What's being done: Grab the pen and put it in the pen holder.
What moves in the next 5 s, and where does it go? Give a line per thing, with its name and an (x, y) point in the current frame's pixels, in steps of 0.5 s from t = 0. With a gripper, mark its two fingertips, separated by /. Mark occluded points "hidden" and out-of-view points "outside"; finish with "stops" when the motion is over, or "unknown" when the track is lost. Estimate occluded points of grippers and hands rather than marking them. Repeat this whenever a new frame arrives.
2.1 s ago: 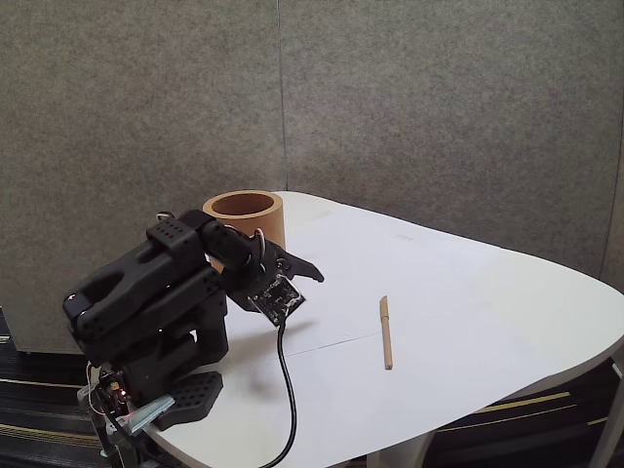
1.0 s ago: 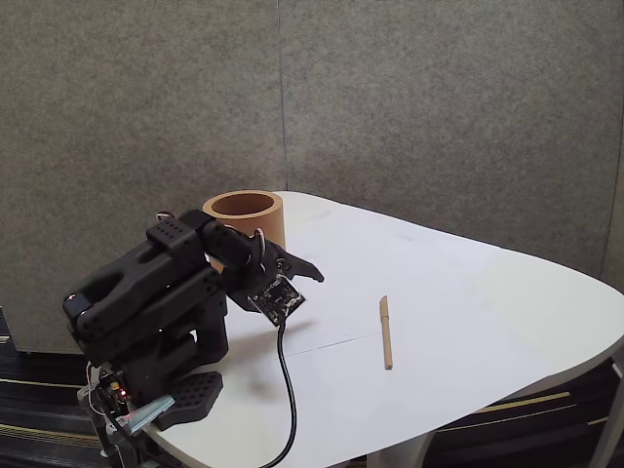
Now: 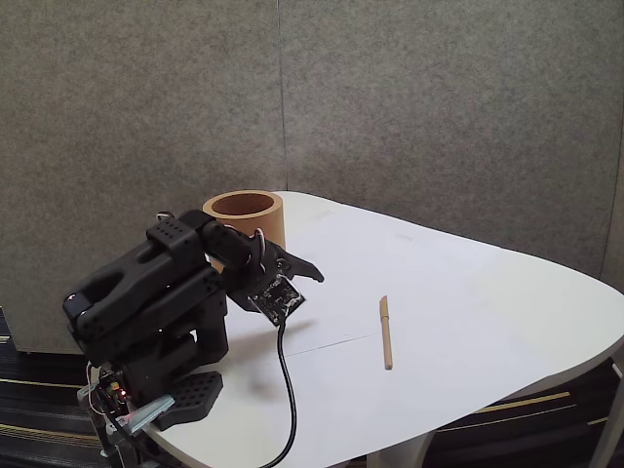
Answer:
gripper: (285, 320)/(313, 328) (285, 320)/(313, 328) (285, 320)/(313, 328) (285, 320)/(313, 328) (285, 320)/(313, 328) (285, 320)/(313, 328) (285, 320)/(313, 328) (284, 319)/(313, 327) (291, 298)/(319, 304) (319, 195)/(349, 197) (367, 283)/(392, 295)

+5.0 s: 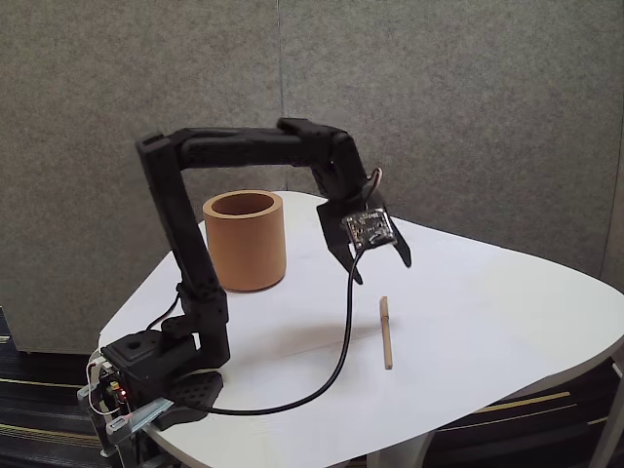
tan pen: (386, 332) (386, 332) (386, 332) (386, 332) (386, 332) (386, 332) (386, 332) (386, 332) (383, 332) (377, 332) (389, 299)
gripper: (367, 283)/(392, 295) (383, 329)/(405, 346) (369, 342)/(390, 360) (369, 342)/(390, 360) (369, 342)/(390, 360) (363, 344)/(384, 361) (380, 337)/(402, 354) (380, 337)/(401, 354) (365, 345)/(382, 360) (362, 344)/(362, 344) (360, 337)/(360, 337)

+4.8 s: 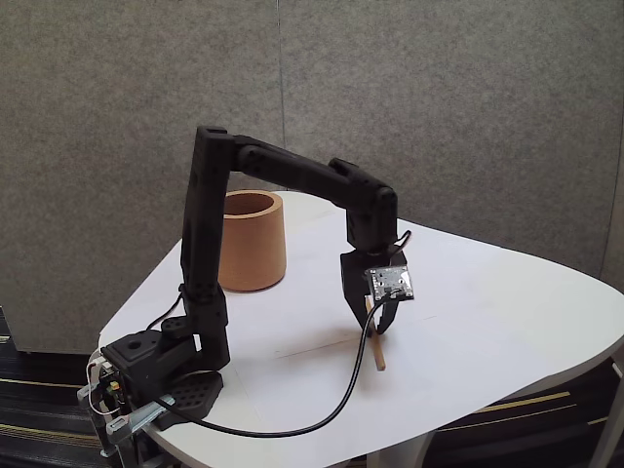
tan pen: (374, 332) (410, 248) (323, 151) (283, 152) (253, 155) (247, 143) (249, 169) (245, 207) (248, 220) (255, 220) (256, 219)
gripper: (357, 344)/(357, 344) (409, 258)/(409, 258) (330, 121)/(330, 121) (268, 166)/(268, 166) (260, 156)/(261, 156) (230, 141)/(230, 141) (247, 169)/(247, 169) (241, 197)/(241, 197) (243, 191)/(254, 157) (265, 74)/(281, 41) (304, 248)/(341, 245)

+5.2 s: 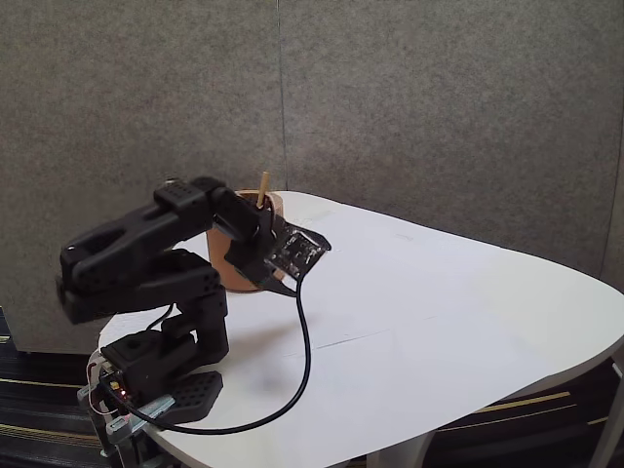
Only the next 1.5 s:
gripper: (298, 289)/(334, 292) (266, 334)/(302, 342) stops

